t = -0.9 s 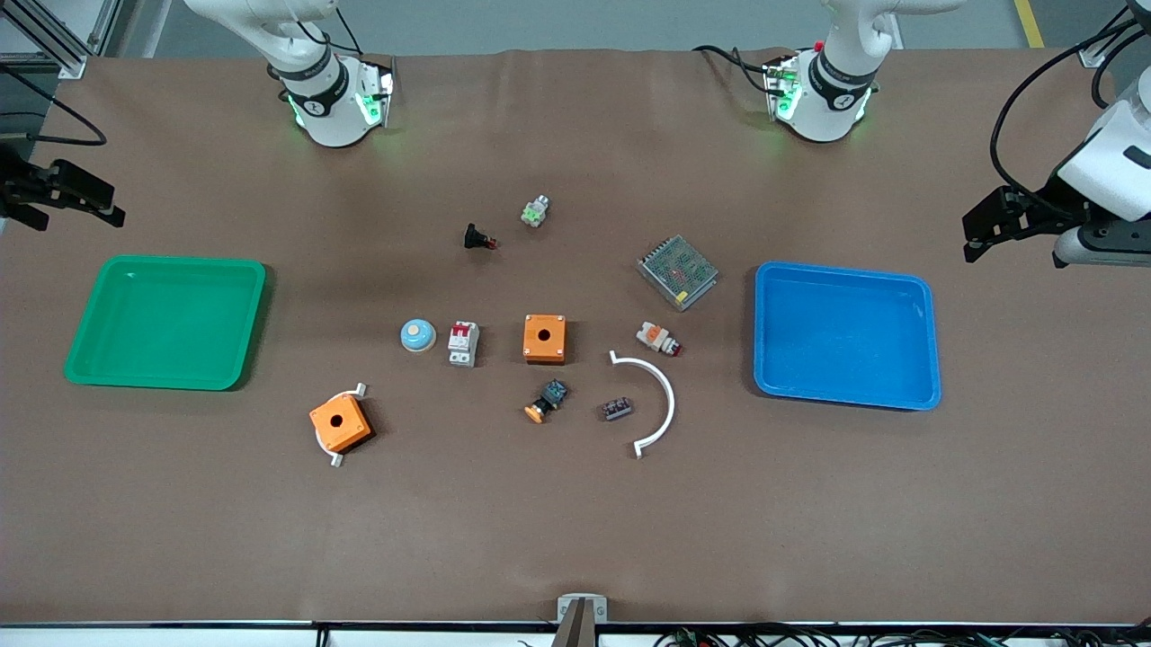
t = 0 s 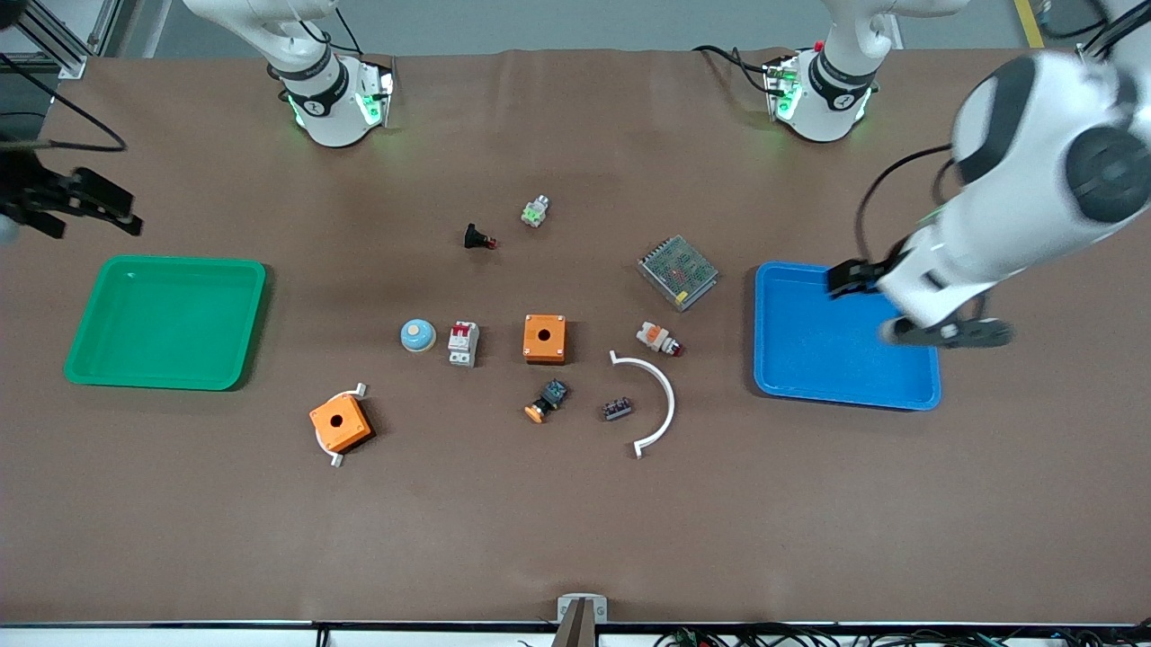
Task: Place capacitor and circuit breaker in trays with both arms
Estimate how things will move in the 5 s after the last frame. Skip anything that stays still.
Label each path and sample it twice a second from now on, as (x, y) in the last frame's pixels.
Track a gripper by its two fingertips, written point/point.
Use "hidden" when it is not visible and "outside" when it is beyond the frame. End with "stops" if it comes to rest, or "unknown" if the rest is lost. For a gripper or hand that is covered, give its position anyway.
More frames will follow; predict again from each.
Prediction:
white and red circuit breaker: (462, 343) (462, 343) (462, 343) (462, 343) (462, 343) hidden (356, 345) (240, 344) (195, 340) (193, 336) (191, 331)
robot's left gripper: (835, 294)/(900, 296) (683, 384)/(735, 373) (612, 424)/(657, 411) (595, 423)/(640, 410) (592, 421)/(634, 410) (599, 421)/(624, 415) (642, 434)/(669, 425) (751, 401)/(780, 395) (811, 374)/(838, 372) (803, 360)/(829, 359) (807, 367)/(843, 366)
robot's right gripper: (65, 231)/(136, 228) (260, 296)/(320, 301) (402, 338)/(454, 341) (424, 350)/(471, 352) (442, 351)/(470, 350) (441, 359)/(461, 358) (348, 364)/(371, 361) (222, 361)/(245, 356) (165, 338)/(190, 332) (163, 321)/(183, 314) (177, 323)/(197, 316)

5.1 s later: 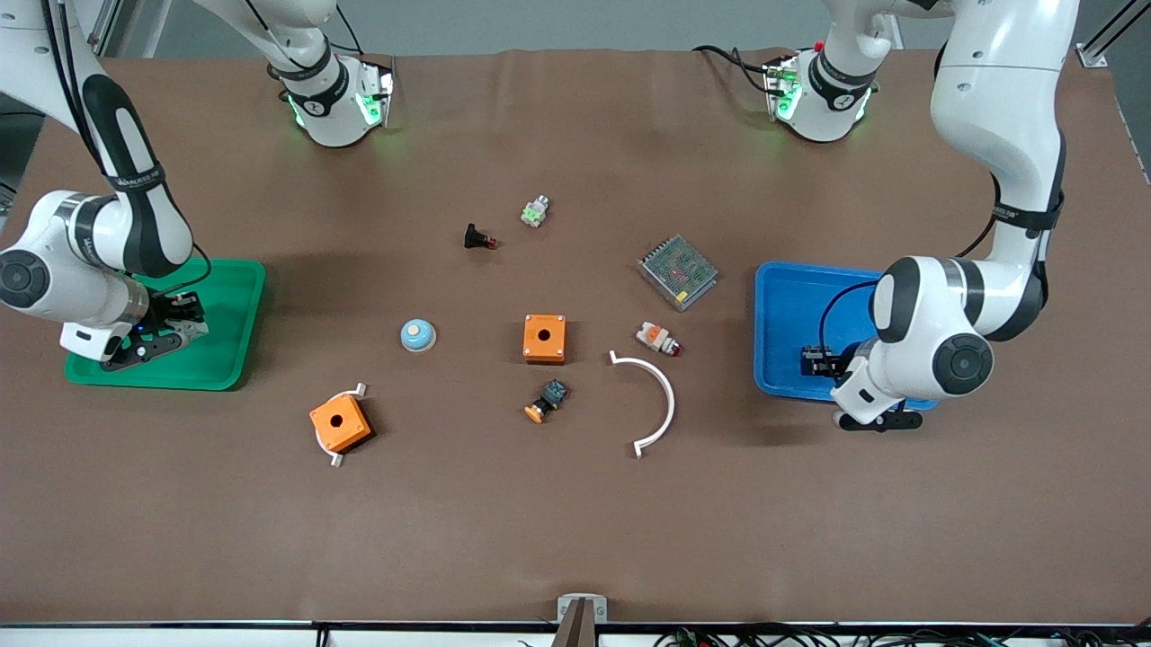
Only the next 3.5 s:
robot's left gripper: (808, 368)/(846, 366) (832, 375)/(888, 375) (922, 350)/(985, 346) (951, 317)/(1022, 315) (968, 301)/(1046, 302) (978, 304)/(1057, 306) (979, 286)/(1059, 293) (984, 274)/(1065, 282)
robot's right gripper: (177, 325)/(197, 317) (184, 333)/(204, 326) (167, 348)/(212, 332) (148, 342)/(195, 325) (140, 296)/(198, 288) (102, 234)/(167, 228) (58, 220)/(126, 219) (42, 218)/(112, 217)

